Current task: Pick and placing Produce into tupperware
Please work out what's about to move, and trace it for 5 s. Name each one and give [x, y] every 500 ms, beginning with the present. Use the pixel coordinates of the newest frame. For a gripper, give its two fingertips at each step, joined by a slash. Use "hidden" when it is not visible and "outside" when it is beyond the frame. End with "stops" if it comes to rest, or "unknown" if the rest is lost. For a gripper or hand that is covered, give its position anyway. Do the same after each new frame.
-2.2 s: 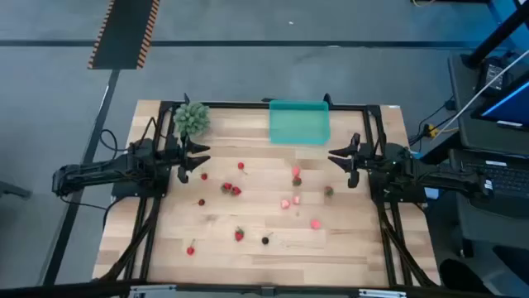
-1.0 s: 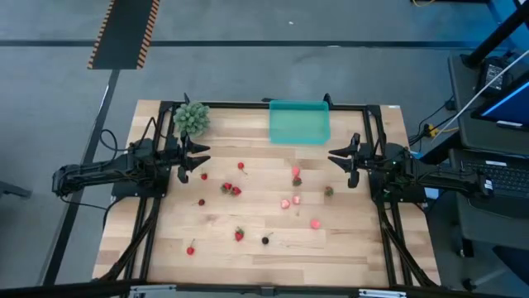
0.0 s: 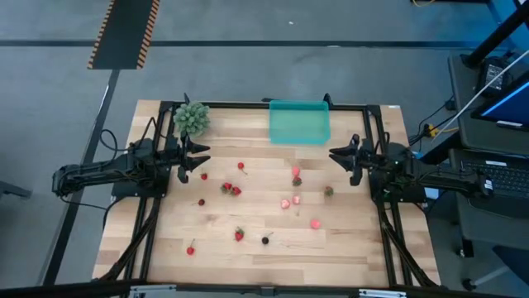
robot's left gripper: [211, 149]/[211, 157] [211, 149]/[211, 157] [211, 149]/[211, 157] [211, 149]/[211, 157] [211, 149]/[211, 157] [211, 149]/[211, 157] [210, 148]/[210, 157] [210, 146]/[210, 154] [209, 142]/[210, 151] [218, 147]/[218, 156] [231, 148]/[233, 156]
robot's right gripper: [329, 155]/[330, 150] [337, 148]/[336, 143] [336, 141]/[336, 137] [319, 142]/[320, 137] [312, 148]/[313, 143] [307, 153]/[310, 143] [307, 154]/[310, 143] [307, 154]/[310, 143] [307, 154]/[310, 143] [327, 190]/[329, 182] [333, 192]/[339, 187]

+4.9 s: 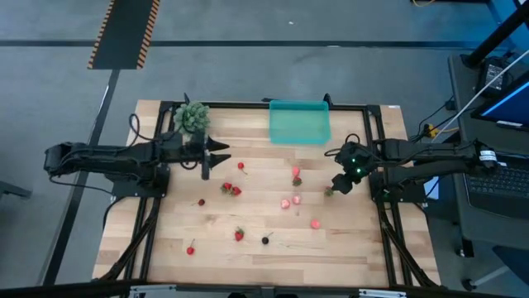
robot's right gripper: [332, 190]/[338, 185] [330, 194]/[337, 188] [322, 194]/[330, 188] [323, 186]/[331, 180] [325, 186]/[333, 180] [323, 186]/[331, 180] [323, 188]/[333, 180] [323, 193]/[333, 185] [323, 193]/[331, 186] [322, 190]/[326, 186] [296, 152]/[300, 146]

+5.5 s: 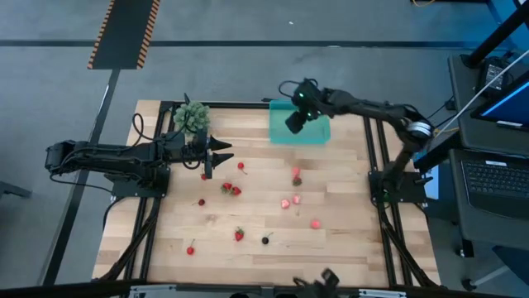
robot's right gripper: [293, 119]/[297, 115] [281, 118]/[285, 115] [276, 121]/[281, 117] [276, 117]/[283, 111] [277, 112]/[282, 101] [260, 149]/[262, 136] [253, 167]/[255, 155] [247, 177]/[250, 166] [244, 178]/[247, 167] [243, 177]/[245, 169] [244, 174]/[245, 171]

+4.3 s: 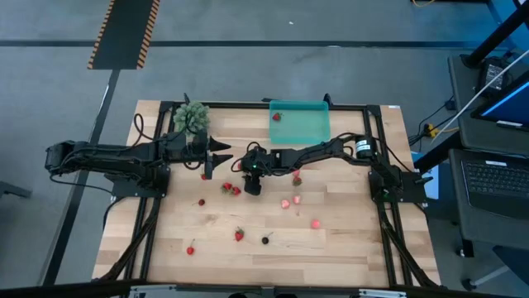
bright red cherry: [241, 166] [241, 166] [240, 165] [240, 160] [249, 141] [270, 120] [282, 118] hidden hidden hidden hidden
robot's right gripper: [243, 177]/[245, 168] [244, 176]/[245, 170] [245, 171]/[245, 171] [245, 165]/[245, 165] [252, 143]/[252, 143] [280, 124]/[280, 124] [298, 122]/[298, 122] [306, 124]/[306, 124] [307, 121]/[307, 121] [305, 123]/[307, 121] [302, 114]/[306, 110]

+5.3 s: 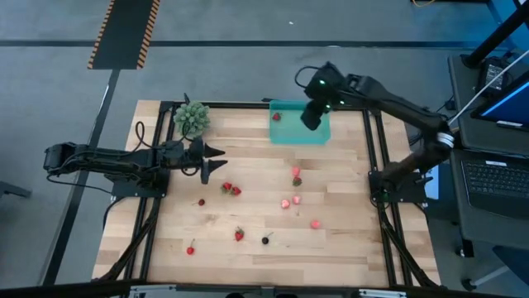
robot's left gripper: [226, 154]/[228, 162] [211, 162]/[217, 169] [196, 172]/[204, 176] [196, 170]/[206, 173] [198, 169]/[206, 172] [204, 170]/[208, 171] [205, 171]/[206, 171] [223, 157]/[223, 157] [261, 127]/[261, 127] [284, 115]/[284, 115] [294, 115]/[294, 115]
robot's right gripper: [305, 110]/[308, 106] [317, 117]/[320, 112] [321, 121]/[324, 116] [321, 121]/[323, 116] [321, 121]/[323, 116] [321, 121]/[323, 116] [321, 121]/[323, 116] [320, 120]/[322, 115] stops

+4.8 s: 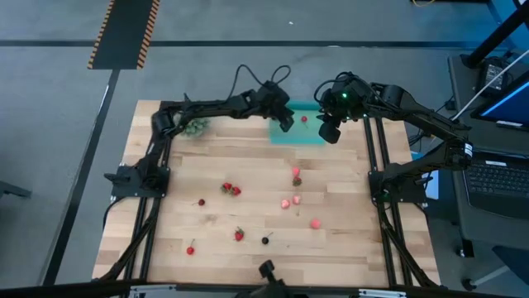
robot's left gripper: [293, 114]/[293, 114] [289, 107]/[289, 107] [286, 110]/[286, 110] [284, 112]/[284, 112] [284, 111]/[285, 112] [287, 108]/[291, 112] [264, 116]/[266, 122] [233, 121]/[235, 129] [202, 155]/[206, 162] [185, 189]/[190, 194] [190, 198]/[195, 203]

